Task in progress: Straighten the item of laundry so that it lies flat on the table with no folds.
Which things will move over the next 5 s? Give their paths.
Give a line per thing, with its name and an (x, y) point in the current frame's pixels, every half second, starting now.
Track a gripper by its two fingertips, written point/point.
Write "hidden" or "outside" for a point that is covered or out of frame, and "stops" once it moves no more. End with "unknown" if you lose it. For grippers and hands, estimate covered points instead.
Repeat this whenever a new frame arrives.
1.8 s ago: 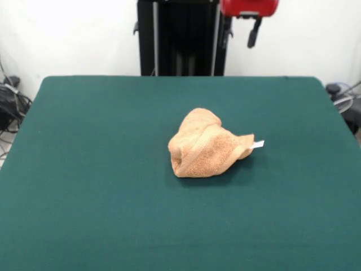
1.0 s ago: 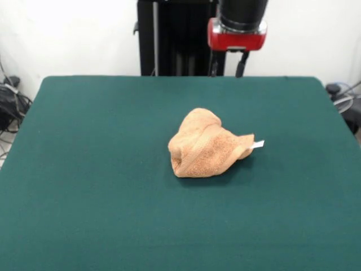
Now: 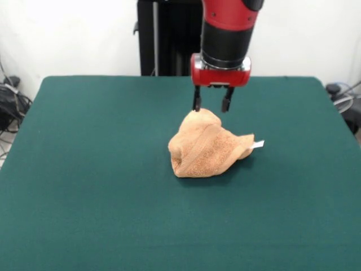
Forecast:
orange towel: (205, 146) (205, 146) (205, 146) (205, 147) (206, 148) (207, 148) (208, 148) (209, 142) (217, 116) (232, 85) (203, 72)
gripper: (222, 111)/(201, 111) (219, 114)/(199, 114) (218, 122)/(198, 122) (218, 126)/(198, 126) (216, 129)/(197, 129) (216, 133)/(205, 134) (212, 133)/(211, 134) (213, 127)/(212, 127) (221, 78)/(220, 78) (246, 30)/(245, 30) (216, 23)/(214, 23)

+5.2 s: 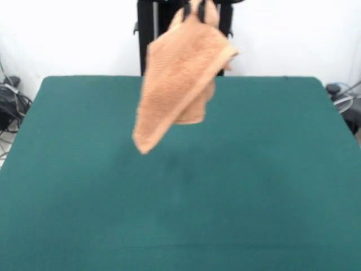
orange towel: (179, 72) (140, 80) (142, 82) (152, 83) (201, 89) (248, 102) (290, 112) (318, 117) (302, 161) stops
gripper: (198, 24)/(196, 24) (156, 32)/(154, 32) (157, 34)/(155, 34) (166, 35)/(164, 34) (209, 39)/(207, 39) (250, 50)/(248, 51) (292, 67)/(291, 67) (323, 75)/(318, 76) (321, 76)/(301, 78) (321, 76)/(300, 78) (312, 74)/(292, 75)

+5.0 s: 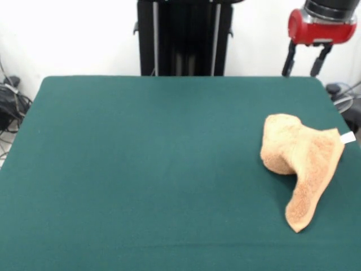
gripper: (312, 74)/(292, 75) (295, 85)/(276, 86) (285, 95)/(267, 95) (284, 98)/(266, 99) (276, 100)/(258, 100) (266, 100)/(248, 99) (264, 97)/(247, 96) (258, 103)/(240, 103) (258, 98)/(241, 98) (278, 85)/(262, 86) (287, 86)/(272, 86)

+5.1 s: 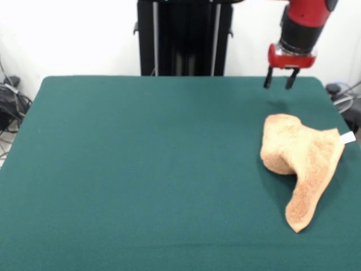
gripper: (287, 88)/(271, 88) (282, 97)/(267, 97) (286, 98)/(270, 98) (299, 103)/(283, 103) (303, 113)/(286, 113) (298, 118)/(281, 118) (296, 120)/(279, 120) (296, 120)/(279, 120) (296, 120)/(279, 120) (302, 117)/(285, 117) (312, 108)/(295, 109)

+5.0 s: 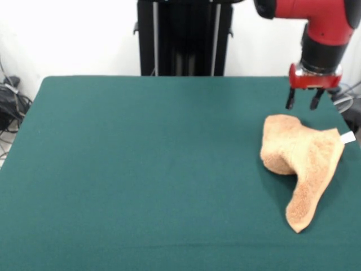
orange towel: (302, 161) (302, 161) (302, 161) (302, 161) (303, 161) (304, 161) (304, 161) (304, 161) (304, 160) (305, 160) (293, 145)
gripper: (312, 108)/(295, 109) (320, 107)/(301, 108) (309, 113)/(290, 113) (293, 119)/(273, 119) (287, 129)/(268, 128) (287, 130)/(269, 130) (288, 131)/(269, 130) (281, 131)/(276, 131) (280, 131)/(277, 131) (283, 119)/(281, 119) (274, 89)/(272, 89)

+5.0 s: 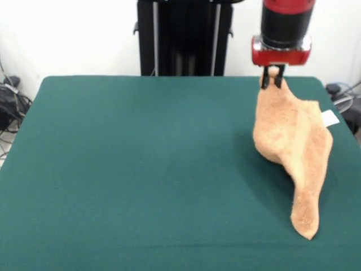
orange towel: (293, 145) (269, 132) (243, 126) (214, 126) (194, 128) (191, 154) stops
gripper: (276, 91)/(273, 91) (248, 77)/(245, 77) (230, 68)/(228, 68) (196, 70)/(193, 70) (177, 62)/(172, 62) (188, 63)/(166, 64) (191, 63)/(169, 65) (211, 66)/(188, 68) (242, 69)/(219, 72) (249, 83)/(228, 87) (250, 94)/(231, 98)

